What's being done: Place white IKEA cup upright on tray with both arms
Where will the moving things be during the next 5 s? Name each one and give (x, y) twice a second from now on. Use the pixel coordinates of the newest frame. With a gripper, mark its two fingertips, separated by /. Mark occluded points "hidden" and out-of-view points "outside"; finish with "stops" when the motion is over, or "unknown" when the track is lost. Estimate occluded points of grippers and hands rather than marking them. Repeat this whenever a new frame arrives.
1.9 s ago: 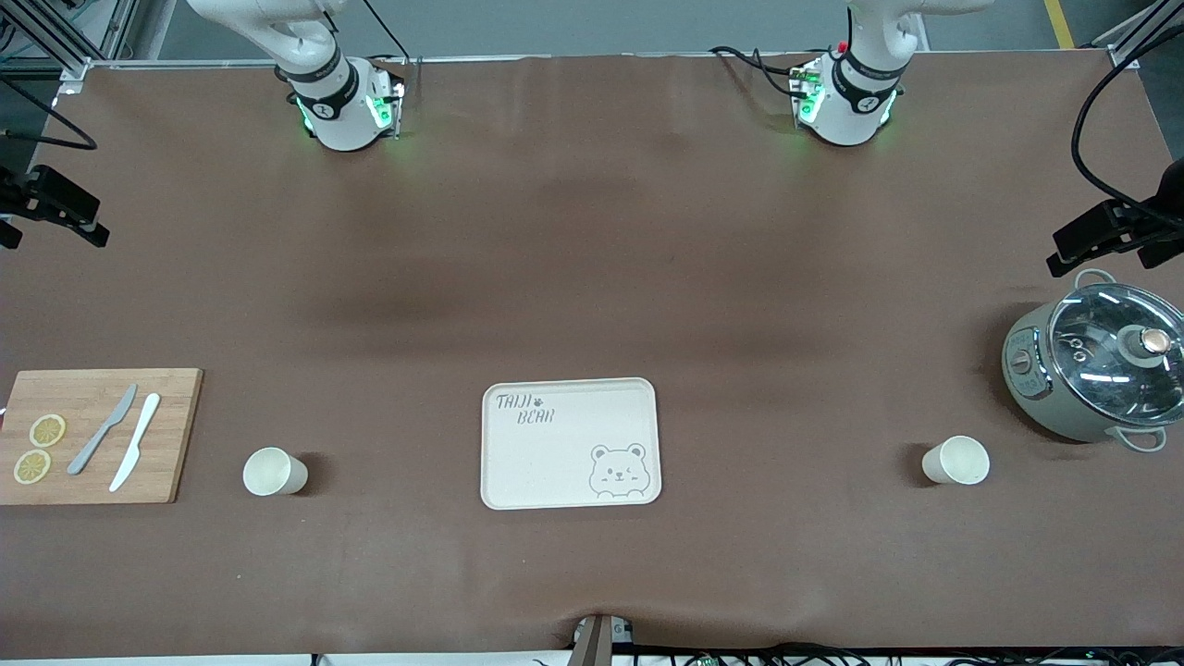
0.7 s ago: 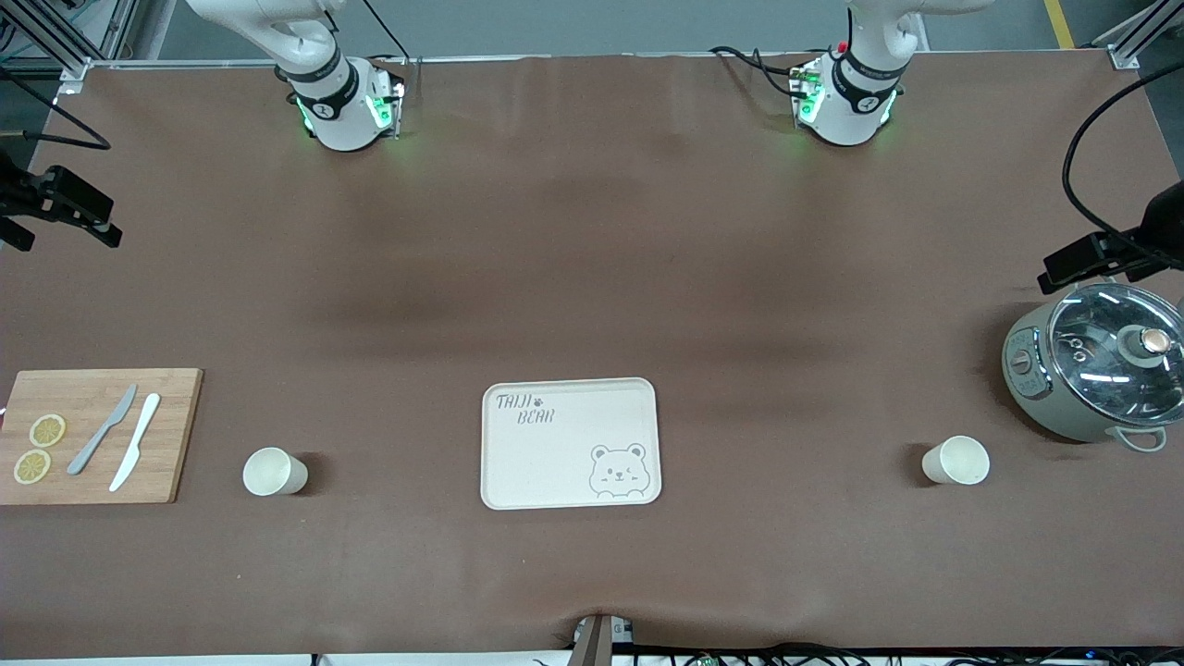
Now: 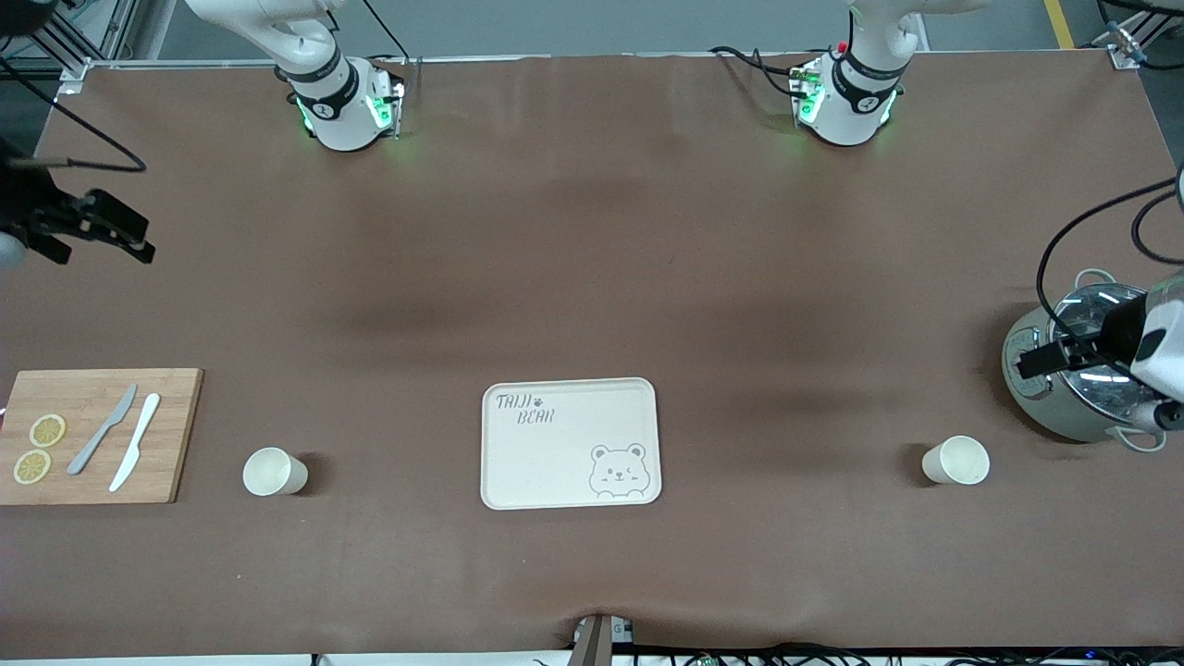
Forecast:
white cup: (956, 461) (956, 461) (956, 461) (956, 461) (956, 461) (957, 460) (958, 459) (968, 462) (980, 459) (958, 452) (905, 448)
robot's left gripper: (1024, 374)/(1094, 360) (1024, 418)/(1087, 405) (994, 449)/(1051, 437) (968, 458)/(1021, 447) (949, 457)/(1000, 447) (960, 455)/(981, 451) (969, 455)/(972, 454) (982, 462)/(984, 462) (998, 458)/(1000, 457) (977, 450)/(979, 449) (925, 445)/(927, 444)
robot's right gripper: (75, 260)/(151, 259) (104, 344)/(177, 345) (124, 420)/(190, 422) (159, 451)/(218, 454) (182, 475)/(238, 478) (200, 478)/(254, 481) (215, 481)/(267, 484) (222, 481)/(273, 483) (224, 481)/(275, 484) (246, 484)/(262, 484) (253, 486)/(256, 486)

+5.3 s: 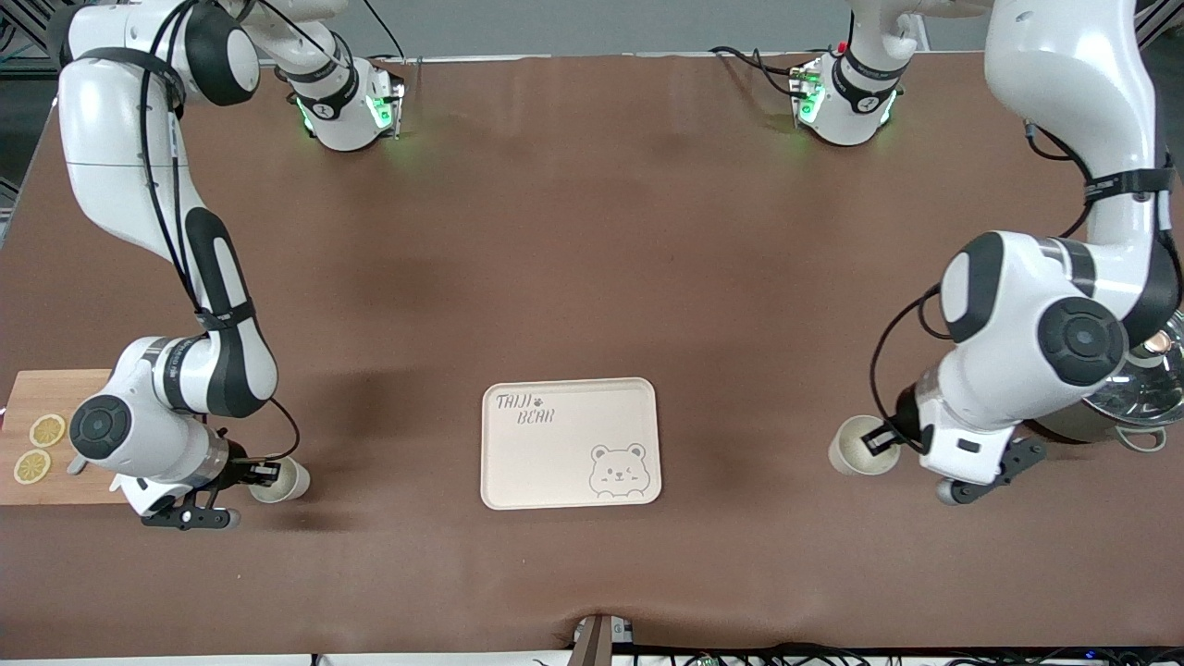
white cup: (279, 479) (322, 477) (398, 470) (443, 468) (486, 460) (514, 451) stops
white cup: (864, 446) (781, 427) (707, 427) (659, 429) (639, 423) (627, 413) stops
robot's left gripper: (876, 441)/(879, 439) (794, 422)/(796, 420) (718, 421)/(720, 420) (670, 424)/(672, 422) (649, 419)/(651, 417) (636, 408)/(638, 407) (637, 411)/(643, 407) (628, 423)/(654, 404) (625, 434)/(666, 404) (702, 444)/(745, 407) (763, 426)/(811, 389)
robot's right gripper: (264, 481)/(267, 481) (305, 474)/(307, 475) (387, 464)/(390, 465) (429, 462)/(432, 463) (474, 458)/(477, 459) (505, 447)/(507, 448) (509, 450)/(511, 451) (509, 451)/(512, 452) (496, 447)/(525, 459) (465, 420)/(516, 440) (343, 332)/(407, 350)

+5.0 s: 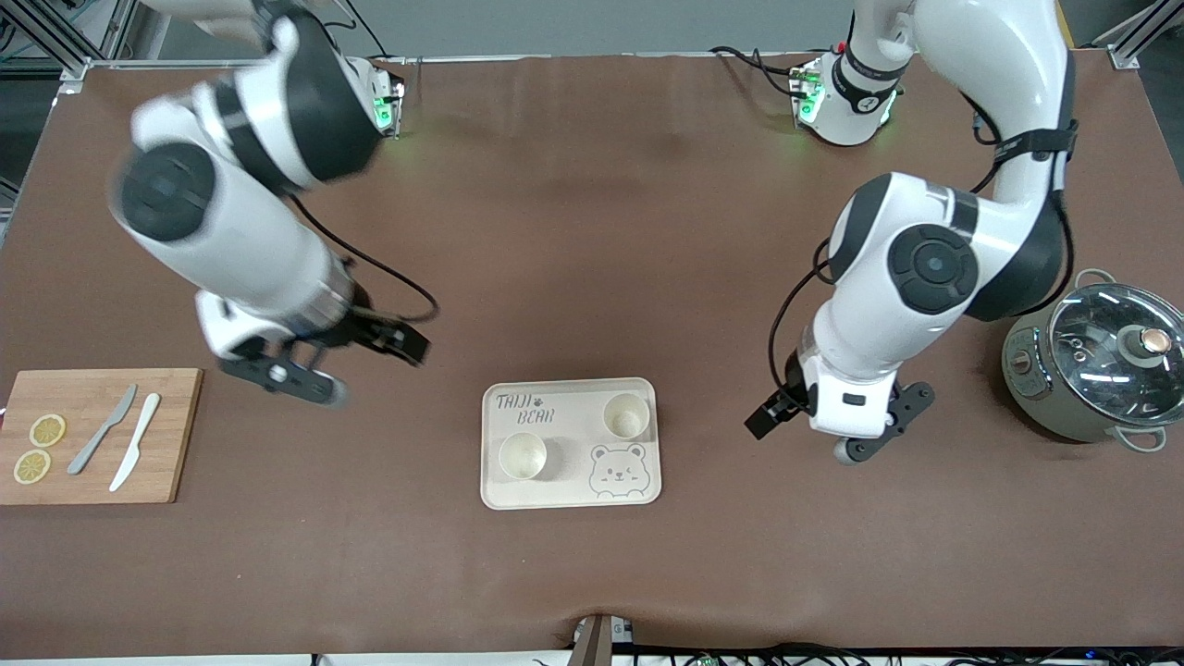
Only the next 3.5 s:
robot's left gripper: (760, 427)/(807, 390) (835, 404)/(889, 370) (912, 377)/(974, 351) (991, 330)/(1063, 316) (1016, 286)/(1092, 278) (1022, 255)/(1099, 248) (1036, 257)/(1115, 250) (1036, 260)/(1116, 253)
robot's right gripper: (351, 336)/(414, 355) (191, 255)/(259, 265) (87, 274)/(156, 281) (88, 288)/(157, 292) stops

